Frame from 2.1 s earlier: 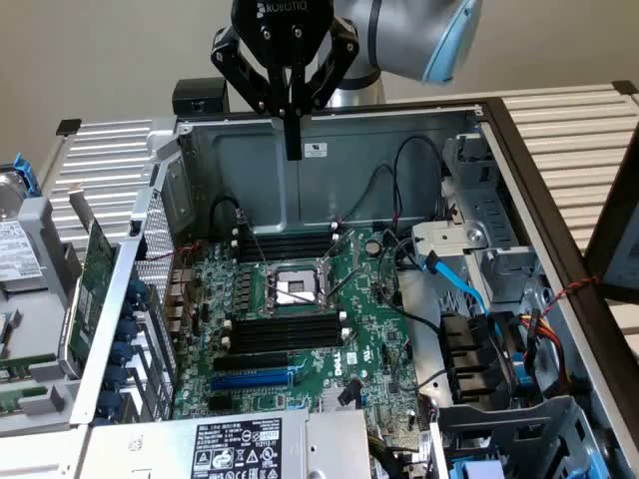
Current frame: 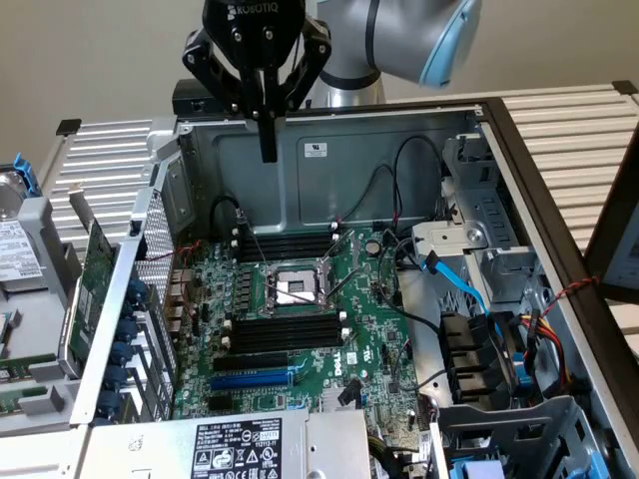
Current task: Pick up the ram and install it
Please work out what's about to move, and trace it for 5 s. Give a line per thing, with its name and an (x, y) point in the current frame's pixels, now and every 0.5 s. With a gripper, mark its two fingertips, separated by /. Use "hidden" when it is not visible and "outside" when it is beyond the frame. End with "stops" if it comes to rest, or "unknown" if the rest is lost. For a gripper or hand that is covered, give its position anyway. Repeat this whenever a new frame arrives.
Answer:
black Robotiq gripper: (266, 163)/(274, 163) (244, 164)/(252, 164) (222, 166)/(230, 166) (200, 168)/(208, 167) (178, 170)/(186, 169) (154, 172)/(162, 171) (130, 174)/(138, 173) (106, 177)/(114, 176) (81, 180)/(89, 179) (57, 185)/(65, 184) (43, 188)/(51, 187)

